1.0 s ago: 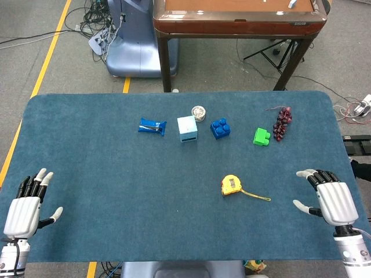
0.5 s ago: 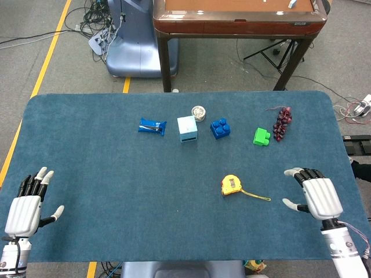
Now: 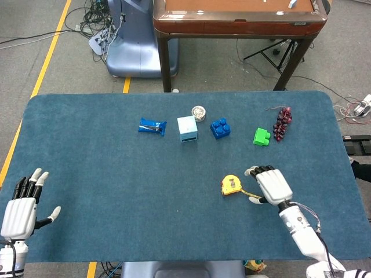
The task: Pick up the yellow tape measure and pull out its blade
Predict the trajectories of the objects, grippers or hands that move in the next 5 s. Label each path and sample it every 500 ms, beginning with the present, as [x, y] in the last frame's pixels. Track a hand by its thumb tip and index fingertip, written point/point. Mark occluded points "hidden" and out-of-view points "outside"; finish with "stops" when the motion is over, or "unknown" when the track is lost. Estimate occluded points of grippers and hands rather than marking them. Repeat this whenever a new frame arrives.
yellow tape measure: [231, 185] [231, 185] [231, 185] [232, 189] [232, 190] [232, 190] [216, 181] [191, 171] [169, 167] [158, 166] [152, 166]
left robot hand: [59, 208]/[47, 173] [60, 207]/[48, 173] [60, 207]/[47, 173] [60, 208]/[47, 174] [59, 208]/[46, 174] [61, 208]/[48, 173] [77, 193]/[67, 157] [105, 180]/[97, 142] [123, 177]/[116, 140] [132, 177]/[125, 140] [138, 177]/[131, 141]
right robot hand: [250, 198]/[246, 174] [238, 195]/[233, 172] [233, 196]/[226, 172] [235, 203]/[228, 178] [234, 201]/[228, 177] [232, 200]/[228, 178] [216, 191]/[212, 169] [191, 183]/[188, 159] [169, 178]/[166, 154] [157, 178]/[156, 153] [152, 177]/[151, 153]

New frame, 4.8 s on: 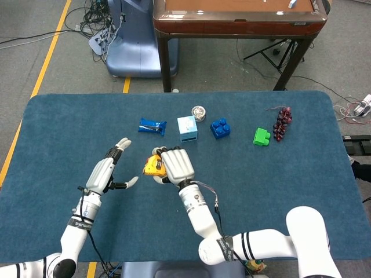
yellow tape measure: [155, 166] [148, 167] [146, 168] [148, 168] [150, 168] [151, 169] [152, 168] [154, 167] [156, 166] [157, 166] [165, 166]
left robot hand: [137, 178]/[130, 141] [140, 177]/[133, 141] [142, 177]/[134, 141] [139, 176]/[130, 140] [136, 174]/[127, 139] [133, 171]/[123, 138] [123, 168]/[115, 138] [116, 165]/[111, 146] [113, 164]/[112, 158] [113, 164]/[112, 162] [108, 165]/[107, 162]
right robot hand: [154, 177]/[153, 153] [147, 178]/[146, 154] [146, 179]/[145, 155] [147, 178]/[147, 155] [148, 179]/[148, 156] [149, 180]/[148, 156] [151, 179]/[150, 155] [153, 178]/[152, 155] [154, 177]/[154, 154] [155, 176]/[155, 153] [164, 176]/[163, 154]

